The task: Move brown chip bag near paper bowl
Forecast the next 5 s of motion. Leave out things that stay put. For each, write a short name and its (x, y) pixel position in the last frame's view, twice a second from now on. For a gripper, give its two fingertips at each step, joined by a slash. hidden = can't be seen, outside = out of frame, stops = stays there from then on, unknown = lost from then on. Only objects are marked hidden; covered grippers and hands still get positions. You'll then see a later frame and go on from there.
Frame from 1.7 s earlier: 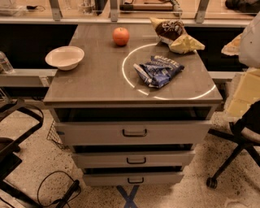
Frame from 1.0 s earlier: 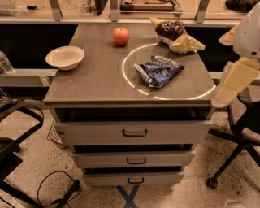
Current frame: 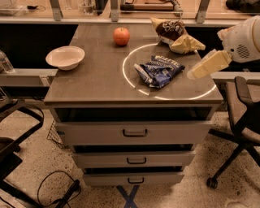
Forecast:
robot gripper: (190, 76)/(193, 69) (186, 70)/(189, 63) (183, 64)/(186, 57) (181, 53)/(184, 47) (183, 34)/(186, 30) (181, 32)/(184, 28) (180, 30)/(182, 27) (178, 31)/(180, 27) (174, 31)/(177, 28) (172, 34)/(175, 29) (173, 33)/(176, 29)

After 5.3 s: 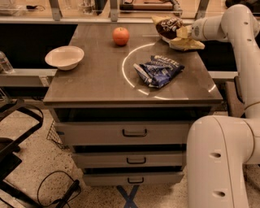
brown chip bag: (177, 34) (175, 32) (179, 23) (189, 10) (203, 1) (214, 1) hidden (202, 11) (169, 24) (142, 29) (124, 34)
robot gripper: (175, 33)/(176, 30) (175, 33)/(176, 30) (182, 20)/(183, 17) (188, 7)/(190, 4) outside outside outside outside (183, 18)/(185, 13) (158, 23)/(160, 19) (137, 28)/(139, 24)

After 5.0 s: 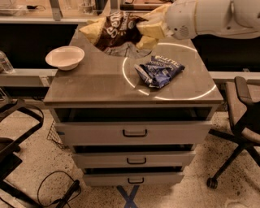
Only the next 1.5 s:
brown chip bag: (124, 34) (114, 41) (111, 50) (111, 60)
robot gripper: (137, 28)/(139, 24) (128, 35)/(130, 30) (123, 38)/(125, 32) (121, 39)/(123, 32)

